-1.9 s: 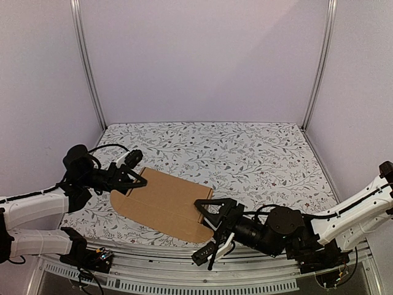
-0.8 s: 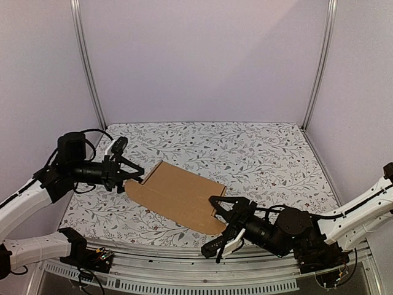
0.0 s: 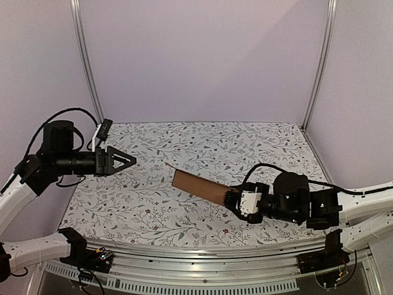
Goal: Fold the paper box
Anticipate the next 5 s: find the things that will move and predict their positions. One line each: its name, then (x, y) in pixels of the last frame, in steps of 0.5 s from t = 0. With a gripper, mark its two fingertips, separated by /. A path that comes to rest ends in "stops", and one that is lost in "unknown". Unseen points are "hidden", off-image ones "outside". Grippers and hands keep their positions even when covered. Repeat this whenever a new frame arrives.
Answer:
brown cardboard box: (203, 187) (203, 198) (204, 208) (200, 213) (200, 213) (200, 210) (202, 204) (202, 196) (200, 201) (200, 207) (201, 208)
robot's left gripper: (130, 164)/(136, 161) (147, 171)/(157, 176) (155, 181)/(160, 189) (161, 190)/(162, 194) (161, 194)/(162, 196) (163, 196)/(163, 196) (168, 188)/(168, 188) (173, 178)/(173, 178) (173, 187)/(173, 187) (175, 192)/(175, 193) (175, 193)/(176, 193)
robot's right gripper: (226, 205)/(230, 188) (230, 216)/(232, 201) (232, 224)/(231, 210) (231, 228)/(228, 216) (230, 226)/(228, 214) (229, 224)/(228, 211) (227, 220)/(229, 205) (224, 212)/(228, 198) (219, 216)/(225, 204) (219, 221)/(225, 210) (220, 222)/(226, 210)

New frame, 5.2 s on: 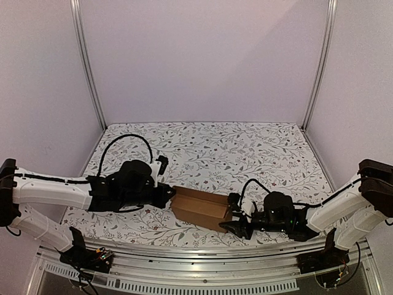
brown cardboard box: (201, 208) (203, 210) (208, 210) (218, 209) (223, 211) (223, 215) (222, 215) (222, 212) (211, 210) (205, 211) (205, 213)
robot's left gripper: (176, 194)/(176, 194) (179, 196)/(179, 196) (185, 200)/(185, 200) (190, 203)/(191, 203) (193, 205)/(193, 205) (193, 205)/(193, 205) (192, 204)/(192, 204) (190, 204)/(191, 204) (179, 201)/(179, 201) (175, 202)/(175, 203) (175, 210)/(175, 210)
robot's right gripper: (220, 222)/(226, 211) (223, 224)/(229, 213) (225, 223)/(234, 209) (230, 218)/(243, 202) (244, 206)/(261, 187) (251, 200)/(260, 188) (254, 204)/(258, 198) (253, 202)/(253, 202) (238, 198)/(238, 198) (231, 194)/(231, 194) (231, 198)/(231, 198)

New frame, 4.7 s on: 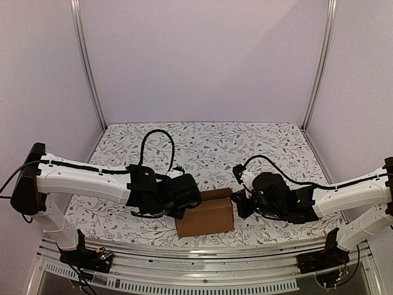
brown cardboard box: (204, 213) (205, 214) (201, 207) (198, 201) (199, 201) (202, 201) (205, 202) (207, 201) (208, 199) (208, 200) (207, 205)
robot's left gripper: (175, 205)/(175, 205) (174, 209)/(175, 210) (169, 193)/(169, 194) (169, 194)/(169, 194) (171, 196)/(171, 196) (174, 197)/(174, 197) (176, 198)/(176, 198) stops
robot's right gripper: (231, 196)/(231, 196) (231, 197)/(231, 197) (227, 187)/(227, 187) (223, 186)/(223, 186) (224, 187)/(225, 187) (223, 191)/(229, 186) (232, 201)/(250, 182) (231, 212)/(247, 191) (222, 209)/(235, 190) (219, 209)/(228, 191) (223, 214)/(229, 202)

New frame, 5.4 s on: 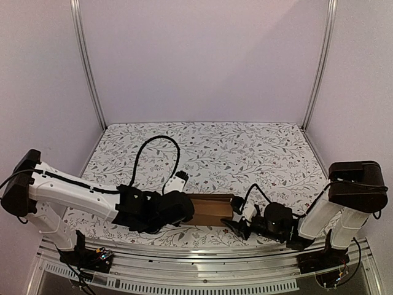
brown cardboard box: (206, 210) (205, 207) (205, 201) (206, 200) (205, 200) (205, 200) (205, 200) (205, 202) (205, 207) (206, 212) (204, 211)
robot's left gripper: (175, 200)/(178, 201) (173, 201)/(180, 204) (177, 199)/(180, 201) (180, 199)/(180, 200) (180, 199)/(180, 199) (179, 199)/(179, 199) (160, 186)/(170, 190) (154, 183)/(164, 186) (163, 191)/(170, 196) (169, 198)/(171, 199) (171, 198)/(172, 198)
robot's right gripper: (221, 220)/(229, 208) (217, 218)/(226, 208) (217, 219)/(233, 203) (224, 217)/(242, 196) (216, 215)/(228, 194) (217, 213)/(223, 200) (218, 211)/(223, 200) (224, 216)/(227, 203) (226, 222)/(228, 209) (227, 223)/(228, 210) (223, 221)/(225, 207)

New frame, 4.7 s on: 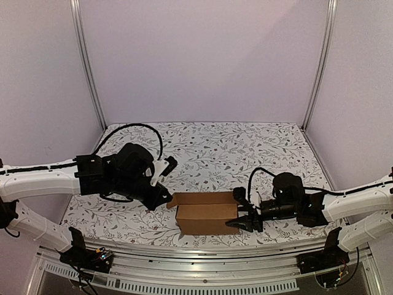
brown cardboard box: (206, 213) (203, 209) (201, 206) stops
robot's left gripper: (171, 198)/(171, 199) (171, 199)/(171, 199) (174, 194)/(175, 194) (174, 193)/(174, 193) (174, 193)/(174, 193) (172, 200)/(172, 200) (171, 203)/(172, 203) (163, 187)/(172, 191) (167, 189)/(174, 193) (172, 187)/(175, 189) (174, 188)/(174, 188)
robot's right gripper: (226, 223)/(228, 209) (220, 221)/(223, 207) (217, 217)/(222, 204) stops

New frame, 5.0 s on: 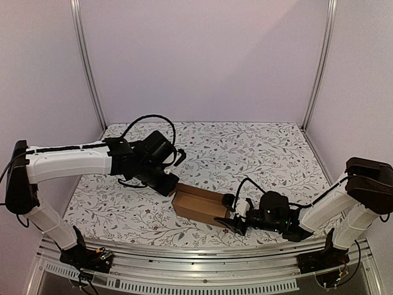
brown cardboard box: (200, 205) (200, 205) (200, 205) (201, 205) (202, 207) (205, 209) (213, 211) (215, 211) stops
robot's left gripper: (174, 188)/(174, 188) (175, 189)/(176, 189) (176, 189)/(176, 189) (177, 190)/(178, 190) (177, 196)/(177, 196) (182, 198)/(182, 198) (187, 199)/(187, 199) stops
robot's right gripper: (215, 218)/(221, 206) (214, 218)/(220, 206) (214, 218)/(220, 206) (214, 218)/(220, 206) (215, 217)/(221, 206) (216, 220)/(226, 203) (223, 216)/(237, 193) (244, 197)/(261, 179) (248, 212)/(260, 199) (246, 215)/(255, 205) (242, 210)/(245, 207)

